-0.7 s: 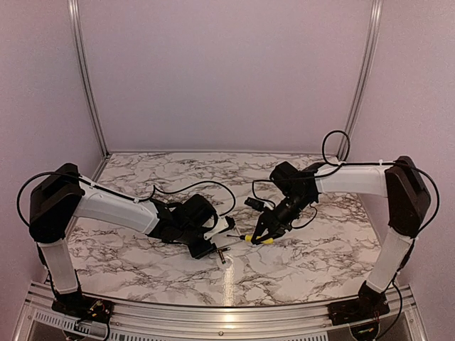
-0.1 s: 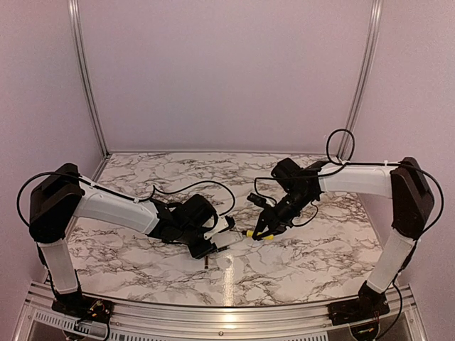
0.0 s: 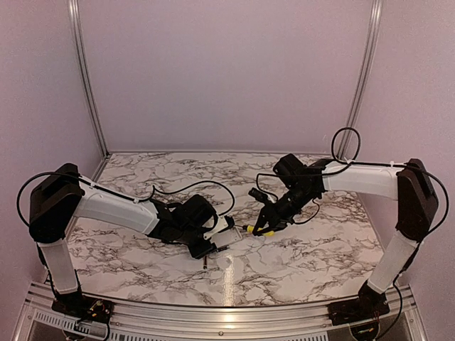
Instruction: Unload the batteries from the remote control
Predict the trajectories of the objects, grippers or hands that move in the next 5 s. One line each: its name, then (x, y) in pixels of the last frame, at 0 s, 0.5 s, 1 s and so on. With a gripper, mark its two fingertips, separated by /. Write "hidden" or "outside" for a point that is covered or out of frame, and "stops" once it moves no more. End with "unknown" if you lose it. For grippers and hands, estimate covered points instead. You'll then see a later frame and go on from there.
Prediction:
white remote control: (223, 239) (199, 226) (176, 227) (157, 234) stops
yellow-handled screwdriver: (256, 230) (261, 215) (265, 209) (269, 207) (271, 202) (271, 188) (254, 159) (232, 128) (225, 126) (221, 129) (218, 139)
robot's left gripper: (206, 236)/(213, 250) (187, 225)/(197, 238) (153, 228)/(168, 235) (143, 239)/(159, 244) (137, 234)/(163, 239) (124, 209)/(152, 208) (151, 164)/(172, 162) (204, 133)/(212, 123) (216, 117)/(218, 111) (217, 109)/(217, 107) (215, 117)/(215, 116)
robot's right gripper: (254, 234)/(257, 234) (256, 218)/(259, 218) (262, 207)/(266, 207) (265, 210)/(269, 211) (267, 205)/(271, 206) (269, 194)/(272, 195) (255, 155)/(258, 156) (229, 132)/(230, 133) (219, 130)/(221, 131) (216, 130)/(218, 131) (212, 131)/(227, 135)

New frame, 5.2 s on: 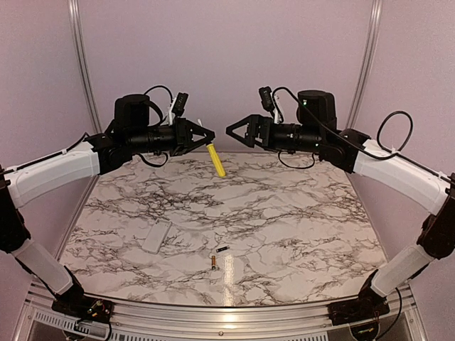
yellow-handled screwdriver: (213, 153) (195, 199) (186, 232) (184, 239) stops
robot's left gripper: (212, 137)/(213, 135) (198, 187)/(201, 186) (188, 223)/(191, 223) (184, 229)/(189, 229) (180, 231)/(190, 231) (182, 194)/(207, 191) (165, 161)/(191, 157) (109, 146)/(135, 142) (93, 180)/(118, 181) (90, 185)/(114, 184) (89, 184)/(113, 183)
robot's right gripper: (228, 130)/(247, 136) (250, 133)/(272, 140) (252, 140)/(276, 147) (256, 141)/(279, 148) (256, 141)/(279, 147) (257, 129)/(281, 134) (257, 121)/(282, 124) (285, 116)/(312, 120) (317, 165)/(342, 168) (322, 188)/(347, 187) (328, 192)/(352, 190)

